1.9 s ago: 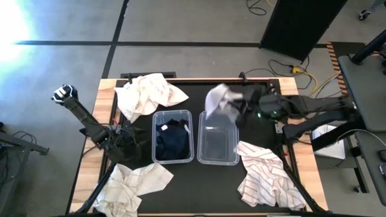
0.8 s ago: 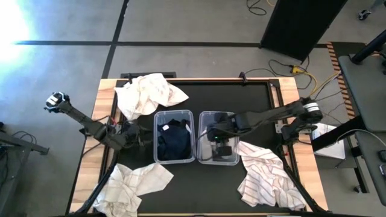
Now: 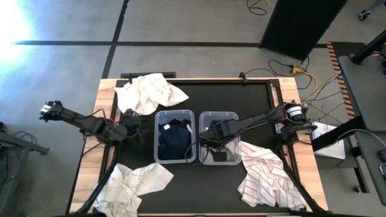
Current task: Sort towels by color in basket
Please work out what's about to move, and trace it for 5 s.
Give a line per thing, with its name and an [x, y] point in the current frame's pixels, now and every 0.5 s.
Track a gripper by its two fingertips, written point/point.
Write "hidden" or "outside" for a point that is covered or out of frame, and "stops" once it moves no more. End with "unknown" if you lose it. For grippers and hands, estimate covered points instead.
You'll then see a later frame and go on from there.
red-striped white towel: [268, 178] [268, 178] [268, 178] [268, 178] [268, 178] [266, 177] [259, 176] [249, 174] [223, 137] [231, 106] [215, 140]
left gripper: [144, 142]/[145, 125] [149, 139]/[152, 124] [152, 140]/[153, 125] [152, 146]/[153, 132] [151, 154]/[153, 142] [152, 155]/[154, 143] stops
right gripper: [215, 143]/[218, 145] [214, 141]/[222, 146] [220, 140]/[226, 149] [235, 150]/[243, 163] [254, 173]/[269, 183] [259, 180]/[272, 186] [261, 178]/[263, 181] [252, 171]/[252, 174] [244, 122]/[244, 125] [234, 107]/[232, 110] [224, 137]/[224, 140]

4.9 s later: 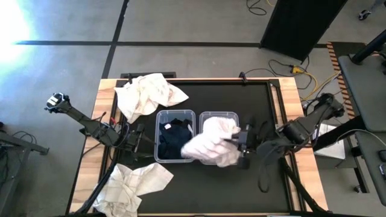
red-striped white towel: [214, 142] [221, 133] [221, 139] [221, 143] [220, 143] [220, 143] [218, 143] stops
left gripper: [154, 156]/[157, 144] [154, 156]/[157, 144] [154, 156]/[157, 144] [155, 156]/[157, 143] [155, 156]/[157, 143] [155, 156]/[157, 143] [154, 155]/[156, 143] [150, 153]/[151, 139] [145, 151]/[144, 136] [143, 151]/[143, 137] [134, 167]/[137, 154]
right gripper: [224, 139]/[224, 142] [224, 133]/[224, 136] [218, 138]/[221, 140] [217, 139]/[221, 142] [223, 135]/[227, 141] [216, 145]/[220, 148] [211, 141]/[214, 143] [207, 134]/[210, 136] [206, 134]/[209, 136] [205, 132]/[208, 134] [204, 136]/[207, 138]

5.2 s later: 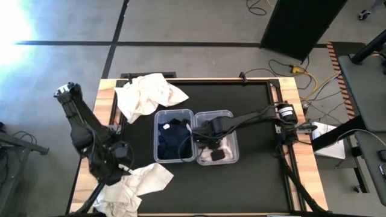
cream checked towel: [129, 189] [129, 189] [129, 189] [129, 189] [130, 189] [137, 191] [155, 187] [174, 172] [177, 165] [180, 158] [183, 152]
left gripper: [129, 175]/[134, 163] [122, 185]/[136, 174] [122, 189]/[141, 175] [125, 189]/[140, 178] [132, 183]/[135, 181] [141, 184]/[142, 181] [156, 180]/[156, 176] [169, 159]/[169, 156] [173, 148]/[173, 145] [177, 137]/[177, 134] [181, 128]/[181, 125]
right gripper: [204, 139]/[207, 142] [201, 140]/[204, 142] [210, 148]/[213, 149] [210, 140]/[213, 142] [214, 142]/[217, 145] [208, 161]/[209, 168] [200, 172]/[198, 188] [188, 165]/[184, 186] [189, 163]/[187, 182] [190, 160]/[190, 177] [190, 156]/[192, 171]

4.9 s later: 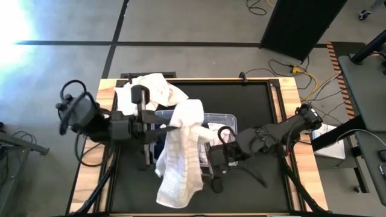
cream checked towel: [183, 153] [186, 147] [194, 139] [206, 130] [218, 121] [208, 130] [207, 130] [215, 132] [217, 139] [219, 142] [220, 141]
left gripper: [180, 128]/[180, 125] [186, 128]/[186, 124] [181, 125]/[181, 119] [168, 122]/[168, 112] [155, 118]/[155, 105] [151, 117]/[151, 102] stops
right gripper: [191, 158]/[192, 174] [189, 150]/[189, 159] [197, 142]/[197, 147] [212, 133]/[212, 138] [227, 125]/[227, 128] [218, 127]/[218, 130] [218, 114]/[217, 117] [228, 123]/[228, 126] [218, 137]/[219, 140] [210, 141]/[212, 143] [216, 139]/[219, 142]

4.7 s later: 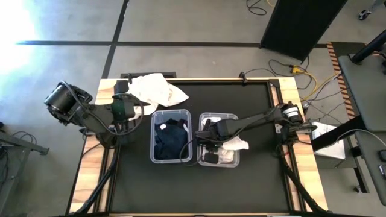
left gripper: [150, 118]/[151, 104] [150, 117]/[150, 104] [149, 117]/[150, 103] [149, 116]/[150, 102] [149, 116]/[149, 102] [147, 119]/[148, 104] [142, 119]/[149, 108] [134, 107]/[151, 105] [132, 95]/[148, 98] [135, 96]/[142, 97] [136, 95]/[140, 95]
right gripper: [210, 139]/[213, 141] [220, 139]/[223, 142] [223, 142]/[227, 146] [209, 151]/[213, 152] [211, 144]/[215, 146] [210, 142]/[213, 144] [211, 145]/[215, 147] [215, 143]/[217, 147] [221, 151]/[223, 156] [223, 155]/[225, 163] [217, 150]/[218, 164]

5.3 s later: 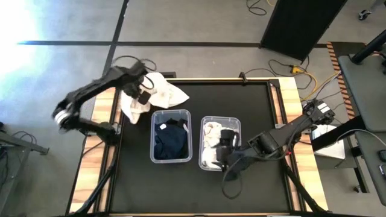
pale patterned white towel: [151, 96] [162, 101] [175, 110] [183, 114] [190, 116] [208, 126] [213, 130] [209, 133] [203, 134] [220, 135] [258, 119]
left gripper: [136, 93]/[139, 93] [148, 101]/[150, 98] [165, 109]/[166, 105] [176, 109]/[176, 105] [176, 116]/[172, 97] [167, 122]/[168, 107] [165, 123]/[167, 110] [165, 123]/[166, 109] [165, 122]/[165, 109] stops
right gripper: [212, 146]/[212, 163] [196, 111]/[196, 131] [183, 96]/[186, 118] [185, 106]/[186, 113] [188, 105]/[188, 109] [221, 113]/[221, 117] [228, 114]/[229, 118] [216, 116]/[217, 120] [207, 120]/[208, 124] [242, 121]/[242, 124] [285, 108]/[286, 112]

